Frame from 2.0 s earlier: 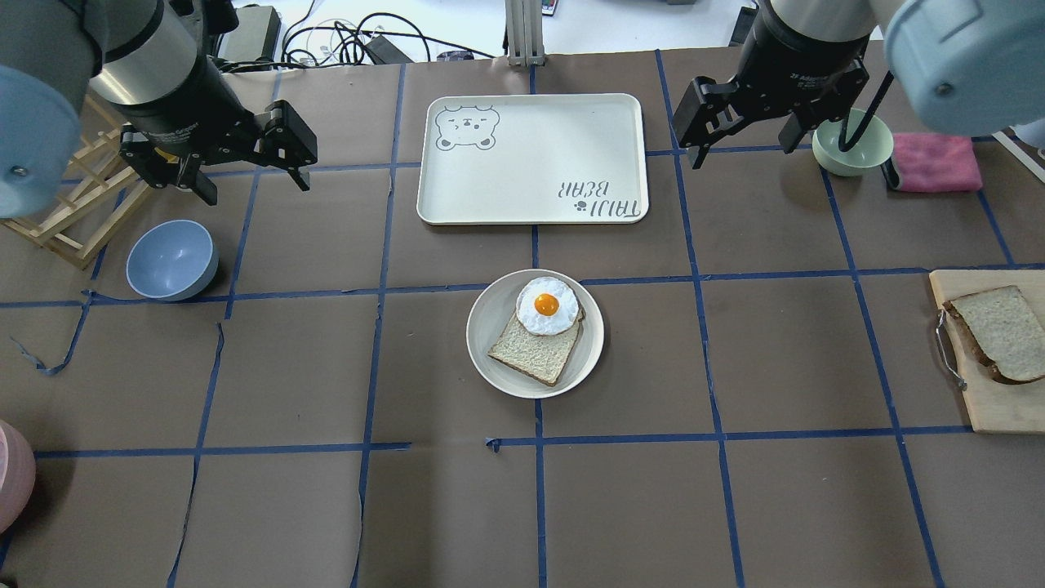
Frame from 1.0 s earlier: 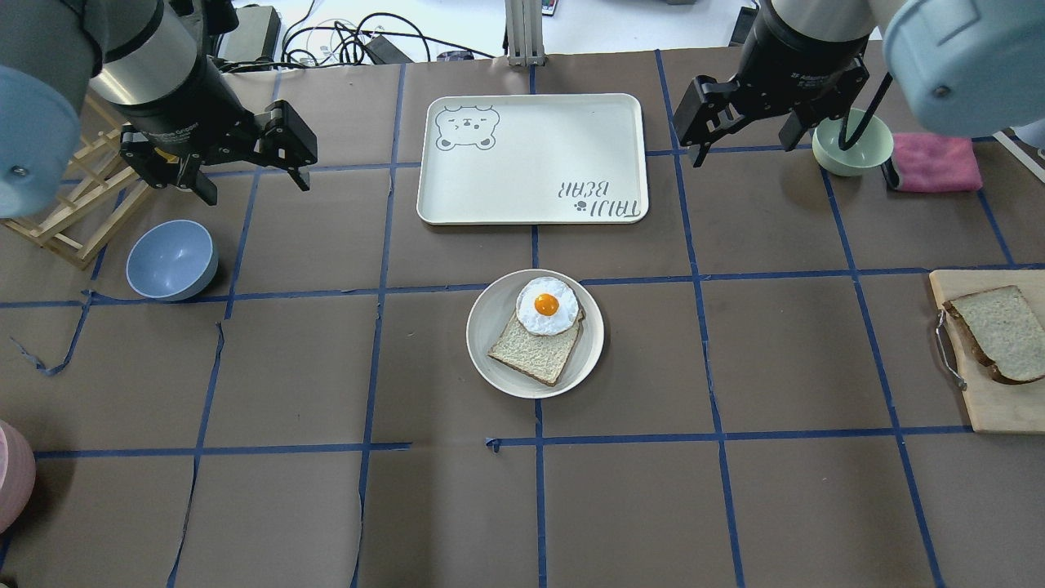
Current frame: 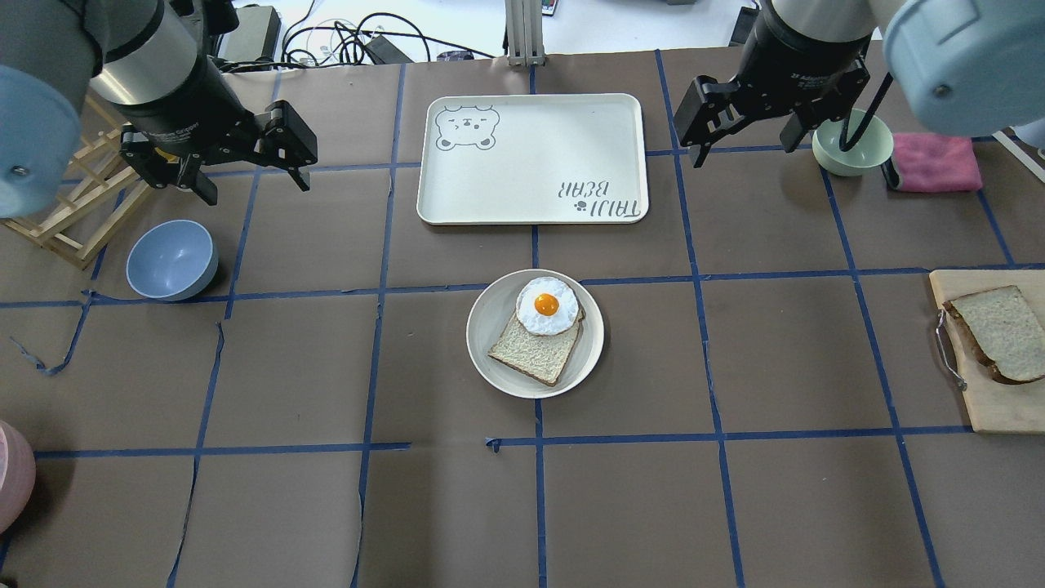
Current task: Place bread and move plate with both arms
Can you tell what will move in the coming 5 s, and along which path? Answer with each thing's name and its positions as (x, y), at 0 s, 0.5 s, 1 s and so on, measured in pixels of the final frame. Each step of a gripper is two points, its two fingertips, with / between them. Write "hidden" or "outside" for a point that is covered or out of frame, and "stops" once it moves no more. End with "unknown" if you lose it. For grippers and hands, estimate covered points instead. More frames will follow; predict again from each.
robot's right gripper: (699, 159)/(784, 145) (698, 159)/(784, 146) (752, 153)/(837, 145) (906, 166)/(986, 159) (1012, 247)/outside (1024, 290)/outside (1017, 310)/outside (1026, 317)/(1042, 317) (1031, 318)/(1032, 318) (1032, 316)/(1033, 316) outside

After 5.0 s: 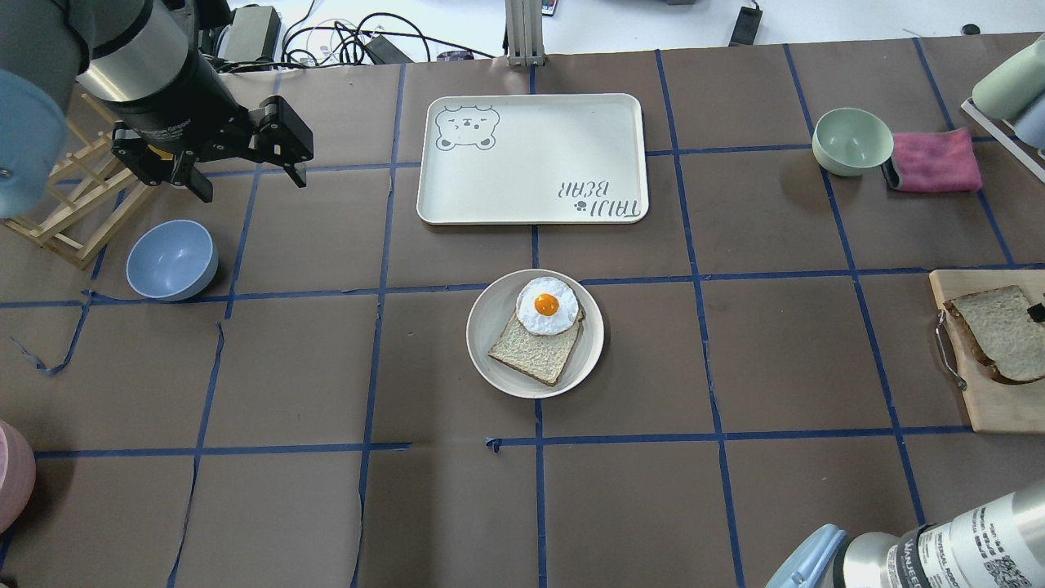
loose bread slice with brown crust: (1001, 333) (1021, 305) (909, 282) (774, 261) (640, 240) (569, 281) (533, 307) (523, 322) (525, 331) stops
robot's left gripper: (214, 195)/(300, 180) (214, 193)/(300, 178) (210, 193)/(297, 177) (208, 195)/(294, 179) (206, 193)/(293, 177) (218, 197)/(303, 181) (236, 221)/(318, 205) (260, 241)/(336, 222) (297, 269)/(360, 229) (353, 307)/(401, 260) (406, 347)/(452, 305)
robot's right gripper: outside outside outside (898, 195)/(899, 195) (682, 207)/(683, 207) (586, 258)/(587, 258) (561, 291)/(562, 292) (552, 305)/(553, 306) (550, 309)/(551, 310) (554, 300)/(569, 307) (565, 244)/(614, 264)

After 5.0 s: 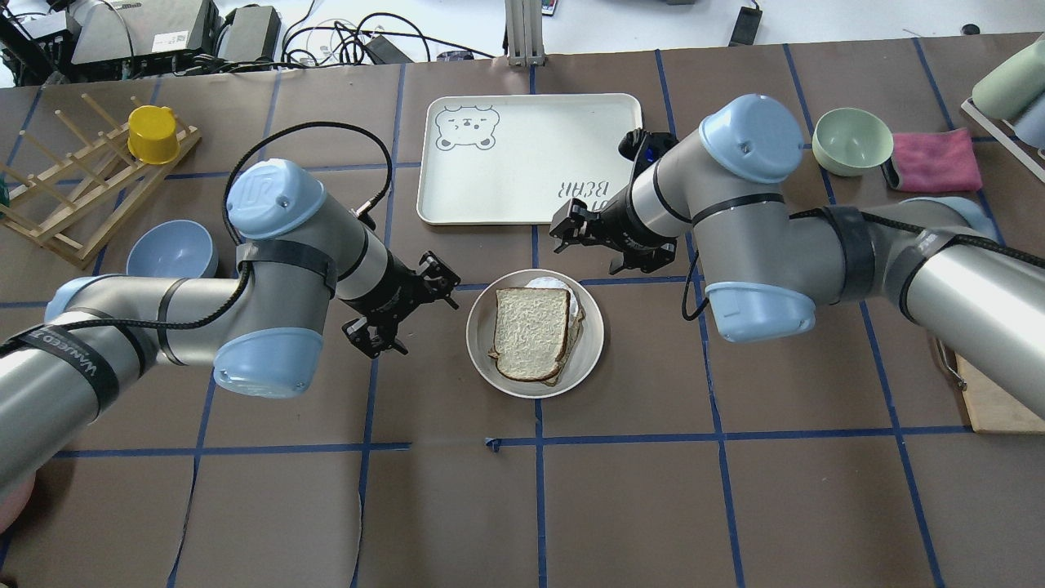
loose bread slice with brown crust: (531, 333) (531, 333) (531, 333) (530, 329) (522, 302) (526, 234) (525, 165) (521, 138) stops
round white plate: (534, 333) (534, 333) (534, 333) (533, 330) (526, 304) (530, 235) (530, 165) (527, 138) stops
bread slice topped with egg: (536, 343) (536, 343) (536, 343) (535, 339) (529, 309) (533, 241) (532, 172) (527, 145) stops
fried egg: (547, 305) (547, 305) (547, 305) (544, 302) (526, 276) (528, 206) (526, 140) (520, 119) (516, 124) hidden hidden
robot's left gripper: (406, 347)/(452, 305) (437, 361)/(479, 326) (452, 362)/(485, 336) (467, 353)/(475, 347) (470, 336)/(472, 334) (477, 272)/(479, 270) (480, 192)/(482, 191) (477, 172)/(478, 170) (475, 175)/(479, 172) (456, 177)/(479, 153) (402, 187)/(440, 161)
robot's right gripper: (565, 244)/(614, 264) (624, 184)/(690, 190) (693, 157)/(778, 145) (718, 177)/(809, 162) (713, 181)/(802, 166) (706, 180)/(794, 165) stops

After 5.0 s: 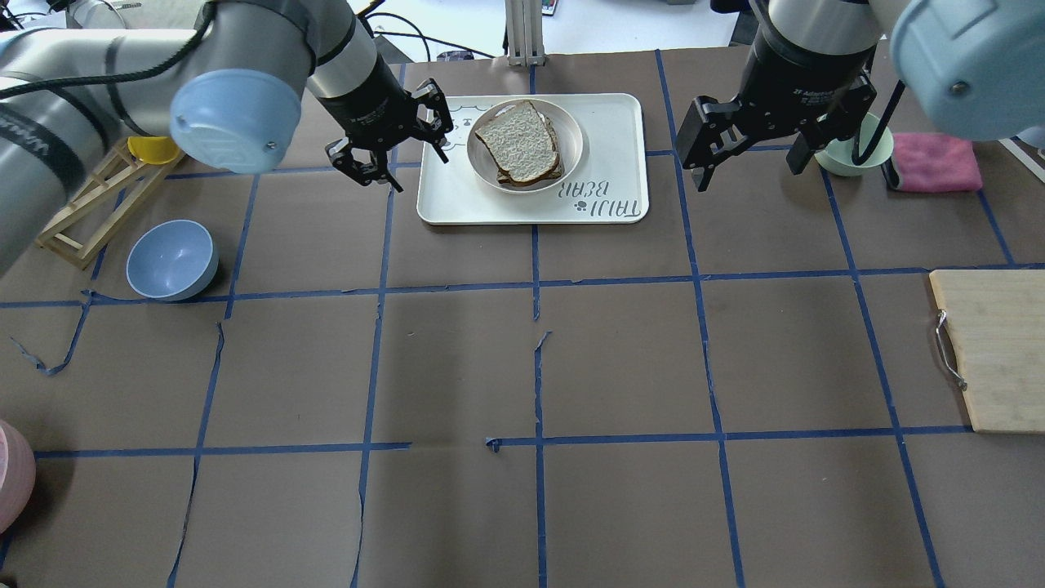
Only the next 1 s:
robot's left gripper: (402, 187)/(440, 161) (296, 210)/(369, 196) (232, 192)/(310, 197)

